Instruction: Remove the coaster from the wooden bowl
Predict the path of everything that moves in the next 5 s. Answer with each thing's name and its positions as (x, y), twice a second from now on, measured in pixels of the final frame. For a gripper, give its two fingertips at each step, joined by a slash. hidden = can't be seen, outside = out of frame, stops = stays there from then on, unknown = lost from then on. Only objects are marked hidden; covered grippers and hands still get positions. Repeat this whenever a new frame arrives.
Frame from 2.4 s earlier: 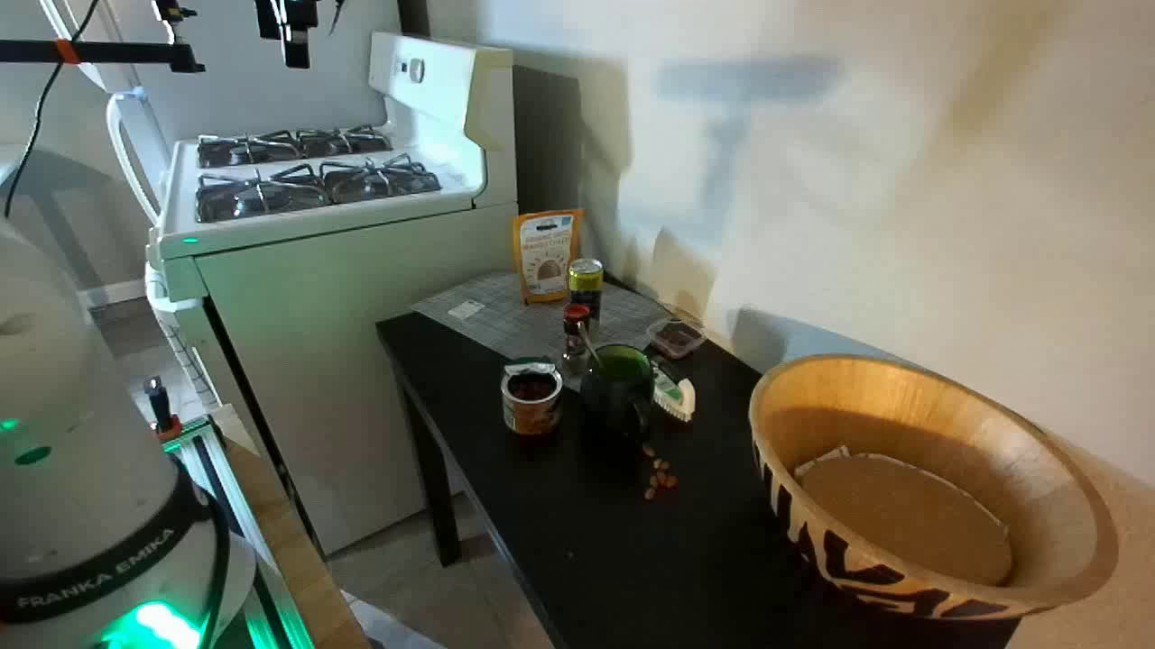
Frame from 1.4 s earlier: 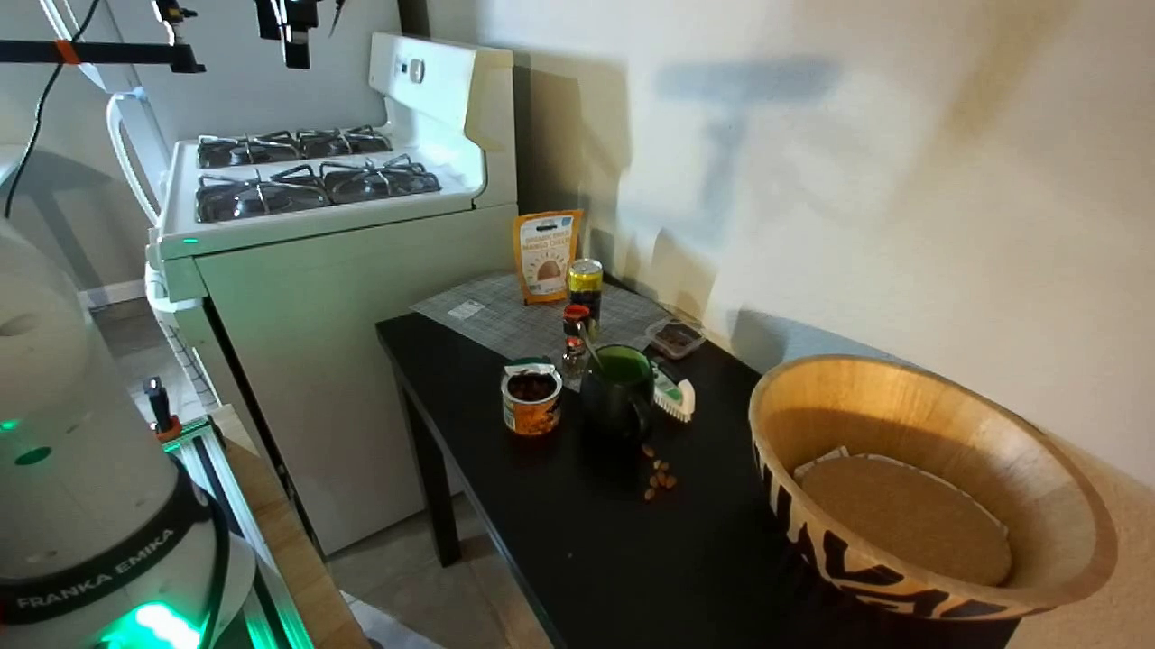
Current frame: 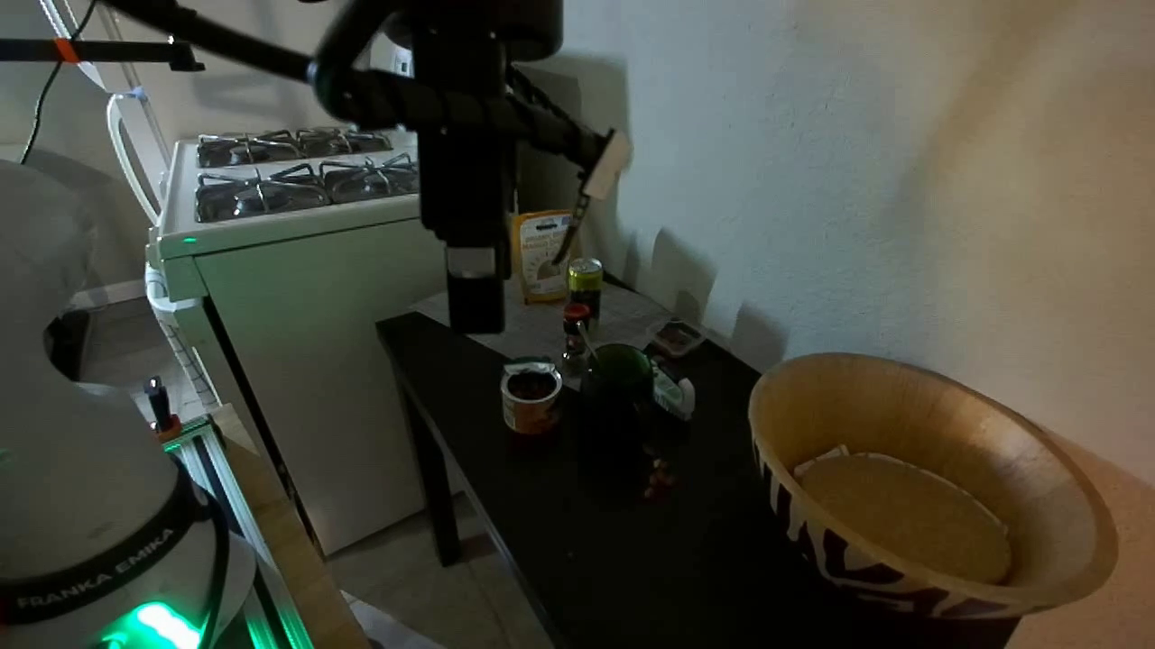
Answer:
gripper: (481, 333)/(495, 283) (534, 345)/(533, 285) (534, 345)/(533, 284) (628, 299)/(592, 255) (803, 246)/(714, 234) (896, 329)/(799, 301) (909, 345)/(813, 313) (863, 444)/(786, 402) (898, 460)/(816, 420) (924, 463)/(840, 424) (906, 499)/(828, 458)

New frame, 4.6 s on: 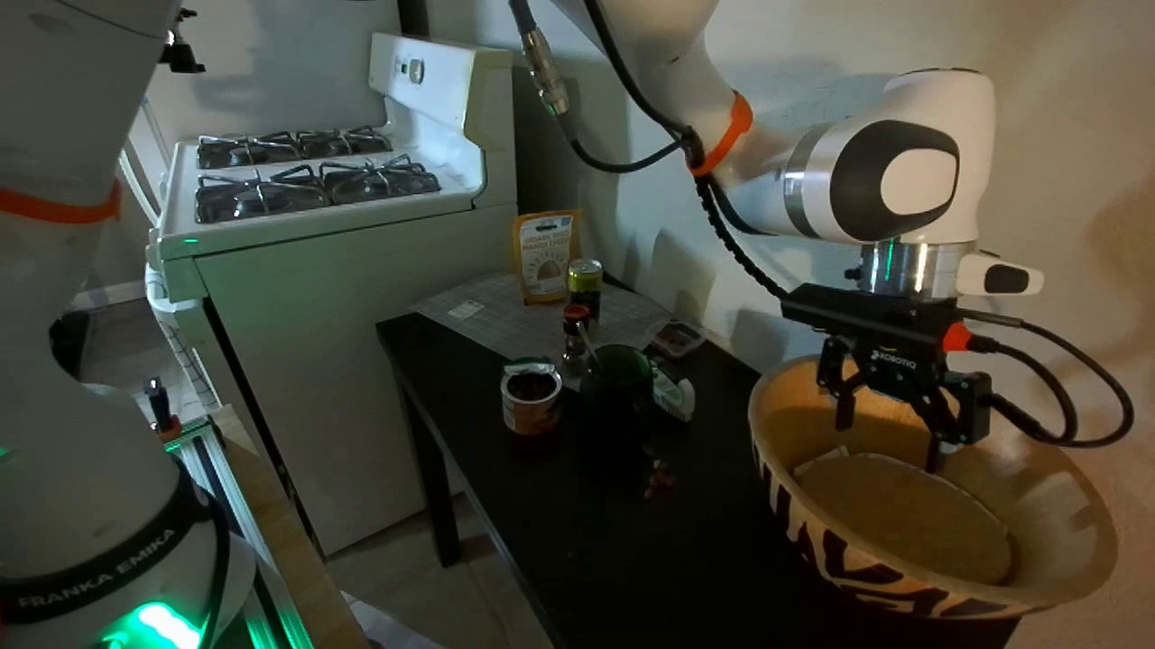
round cork coaster: (902, 523) (902, 523) (902, 523) (905, 523) (910, 524) (956, 518) (1016, 514) (976, 526) stops
gripper: (929, 468)/(845, 430) (899, 504)/(822, 463) (891, 506)/(813, 467) (888, 489)/(809, 457) (891, 502)/(807, 473) (923, 504)/(832, 486) (982, 481)/(882, 478) (949, 479)/(856, 479) (997, 502)/(892, 484) (979, 499)/(879, 482) (947, 505)/(859, 494)

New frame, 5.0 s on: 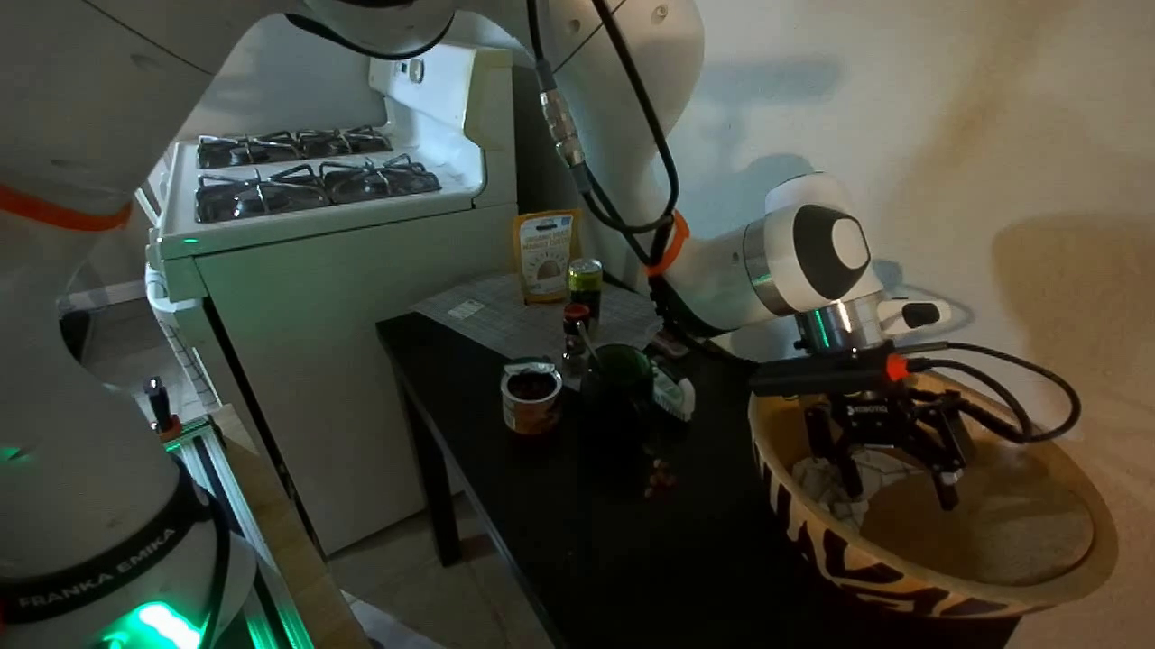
round cork coaster: (978, 528) (987, 527) (1006, 522) (1004, 522) (991, 528) stops
gripper: (947, 505)/(859, 494) (978, 533)/(891, 522) (1006, 532)/(921, 523) (1005, 507)/(917, 499) (1026, 465)/(926, 455) outside/(1017, 469) outside/(997, 445) outside/(990, 453) outside/(1058, 461) (1149, 549)/(1017, 464) (1119, 539)/(1000, 461)

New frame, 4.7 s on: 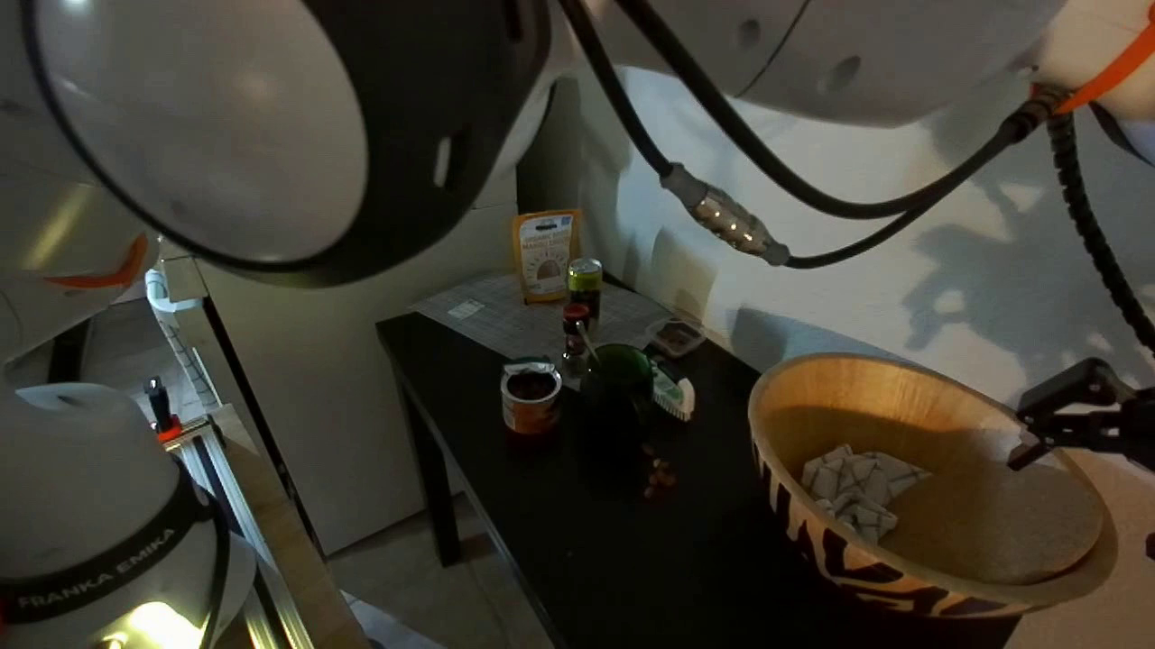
round cork coaster: (991, 525) (989, 523) (985, 520) (980, 514) (975, 510) (969, 505) (956, 487) (994, 517) stops
gripper: (1142, 547)/(1014, 466) (1106, 538)/(992, 461) (1102, 544)/(990, 468) (1075, 535)/(975, 466) (1039, 506)/(995, 479) (1026, 488)/(1009, 479) (1064, 388)/(1044, 381) outside/(1141, 204) (1124, 360)/(1025, 326) (1140, 411)/(1011, 350) outside/(1047, 460)

